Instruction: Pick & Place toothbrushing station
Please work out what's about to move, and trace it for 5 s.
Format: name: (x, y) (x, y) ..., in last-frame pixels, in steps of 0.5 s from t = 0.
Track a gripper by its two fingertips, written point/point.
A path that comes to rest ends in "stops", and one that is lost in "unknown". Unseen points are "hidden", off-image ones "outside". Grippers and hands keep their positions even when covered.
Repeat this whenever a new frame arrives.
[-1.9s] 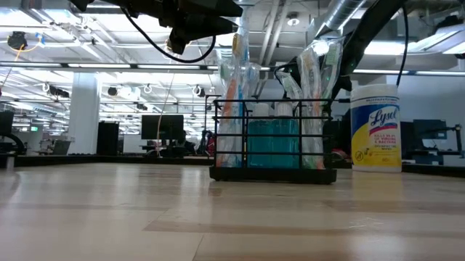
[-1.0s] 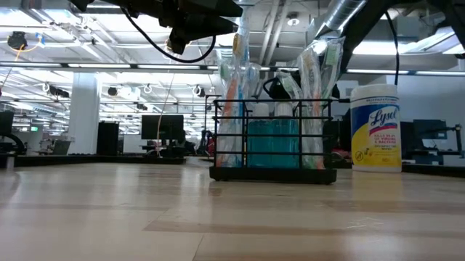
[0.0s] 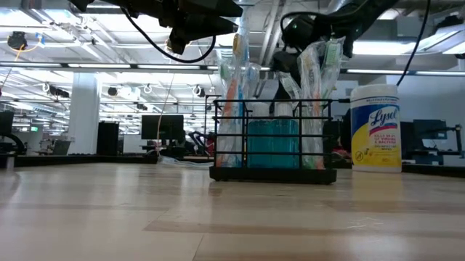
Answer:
blue toothbrush in clear wrapper: (273, 120) (271, 100) (267, 61) (261, 21) (257, 4) hidden hidden hidden hidden (225, 1) (224, 2)
robot's left gripper: (238, 28)/(242, 14) (239, 23)/(242, 13) (237, 12)/(241, 12) outside/(237, 12) (230, 4)/(227, 21) outside/(233, 7) outside outside outside outside outside
robot's right gripper: (270, 111)/(270, 111) (269, 97)/(269, 97) (269, 64)/(269, 65) (263, 29)/(263, 29) (259, 1)/(259, 1) outside outside outside outside outside outside

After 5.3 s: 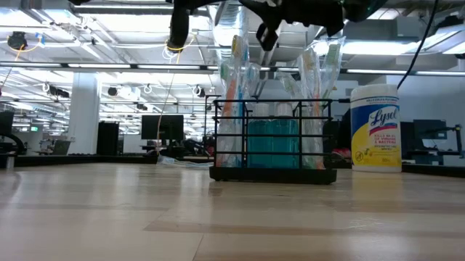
blue toothbrush in clear wrapper: (222, 2) (210, 2) (199, 2) (195, 9) (195, 19) (203, 33) (211, 47) (216, 59) (221, 81) (226, 98) (226, 101)
robot's left gripper: outside outside outside outside outside (205, 2)/(205, 0) (213, 20)/(213, 19) (222, 31)/(222, 30) (227, 56)/(227, 55) (237, 77)/(237, 76) (237, 82)/(237, 81)
robot's right gripper: outside (248, 7)/(245, 17) (249, 8)/(246, 18) (250, 9)/(246, 20) (251, 1)/(247, 13) outside/(247, 11) stops

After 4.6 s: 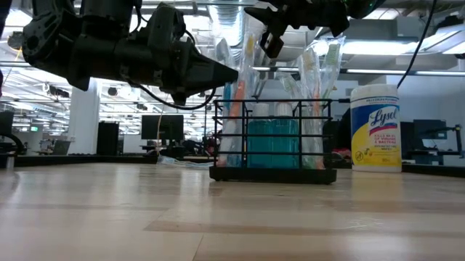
robot's left gripper: (237, 79)/(237, 78) (237, 82)/(237, 81) (236, 79)/(237, 73) (233, 56)/(236, 42) (223, 19)/outside (201, 18)/(207, 4) (185, 57)/(194, 50) (172, 91)/(181, 88) (152, 124)/(161, 122) (144, 137)/(153, 135) (146, 158)/(154, 158)

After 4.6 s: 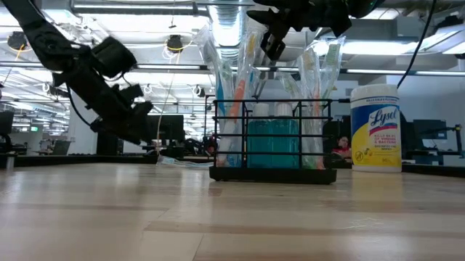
blue toothbrush in clear wrapper: (192, 162) (192, 162) (192, 162) (192, 162) (192, 162) (195, 162) (196, 148) (198, 129) (189, 98) (180, 67) (173, 36)
robot's left gripper: (142, 142)/(151, 141) (145, 162)/(153, 163) (151, 163)/(158, 166) (158, 164)/(162, 166) (163, 164)/(165, 164) (168, 165)/(168, 165) (176, 144)/(176, 144) (179, 103)/(179, 103) (178, 70)/(178, 70) (178, 35)/(178, 35) outside
robot's right gripper: (254, 0)/(249, 12) outside/(249, 9) outside/(249, 9) outside/(249, 9) outside/(249, 9) (256, 1)/(251, 13) (257, 2)/(252, 14) (257, 2)/(252, 14) (257, 2)/(252, 14) (248, 5)/(244, 15) outside

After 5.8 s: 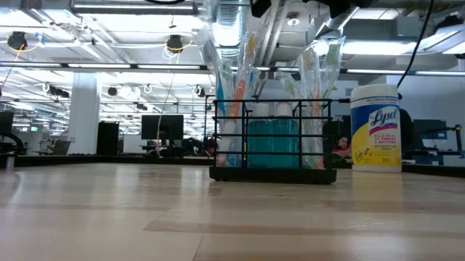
blue toothbrush in clear wrapper: (209, 2) (219, 2) (219, 3) (214, 4) (207, 4) (221, 4) (231, 4) (257, 4) (289, 7) (301, 20) (307, 35)

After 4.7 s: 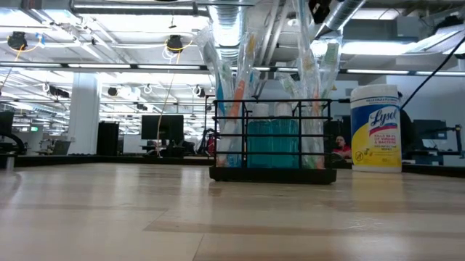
blue toothbrush in clear wrapper: (304, 25) (309, 41) (314, 57) (317, 69) (319, 75) (317, 81) (315, 93) (315, 101) stops
robot's right gripper: outside (301, 9)/(301, 9) (305, 16)/(305, 16) (308, 28)/(308, 28) (311, 29)/(311, 29) (309, 45)/(309, 45) (306, 56)/(306, 56) (310, 71)/(310, 71) (318, 73)/(317, 75) (316, 72)/(314, 75) (317, 73)/(313, 79)

